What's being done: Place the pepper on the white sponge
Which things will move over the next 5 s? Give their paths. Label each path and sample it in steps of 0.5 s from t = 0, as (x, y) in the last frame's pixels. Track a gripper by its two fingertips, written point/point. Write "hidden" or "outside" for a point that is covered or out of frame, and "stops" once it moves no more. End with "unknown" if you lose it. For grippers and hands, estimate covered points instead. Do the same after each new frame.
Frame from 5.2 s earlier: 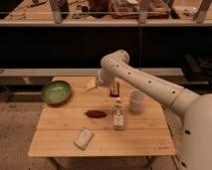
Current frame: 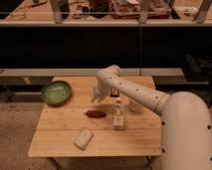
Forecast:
robot's right gripper: (99, 100)/(89, 101) (99, 100)/(88, 101) (104, 97)/(86, 101) (104, 92)/(90, 103) (105, 103)/(90, 114) (103, 107)/(89, 119) (102, 108)/(91, 117) (100, 109)/(92, 116) stops

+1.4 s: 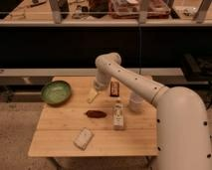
robot's right gripper: (104, 92)/(90, 102) (104, 100)/(90, 112) (103, 107)/(89, 119) (103, 108)/(90, 118) (100, 109)/(92, 115) (101, 110)/(92, 116) (100, 110)/(92, 116) (100, 110)/(92, 116) (100, 110)/(92, 116) (100, 110)/(92, 116) (100, 112)/(92, 118)

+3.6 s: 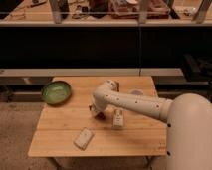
dark red pepper: (97, 113) (96, 114) (95, 115) (95, 117) (94, 118) (93, 120) (92, 121) (91, 122) (90, 124) (90, 125) (89, 126)
robot's right gripper: (100, 110)/(92, 116) (100, 110)/(92, 116) (100, 110)/(92, 116) (100, 111)/(92, 117) (100, 112)/(92, 118) (99, 113)/(91, 120) (98, 116)/(90, 123) (96, 117)/(88, 125) (94, 120)/(86, 128) (91, 121)/(84, 130) (92, 122)/(85, 131)

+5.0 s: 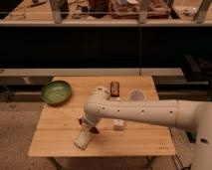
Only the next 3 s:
dark red pepper: (89, 126) (87, 127) (86, 128) (84, 129) (83, 130) (81, 131) (80, 132)
robot's right gripper: (92, 122)/(85, 131) (90, 124)/(83, 133) (88, 125)/(81, 135) (86, 126)/(79, 135) (85, 127)/(78, 137) (83, 127)/(76, 137) (85, 124)/(73, 141)

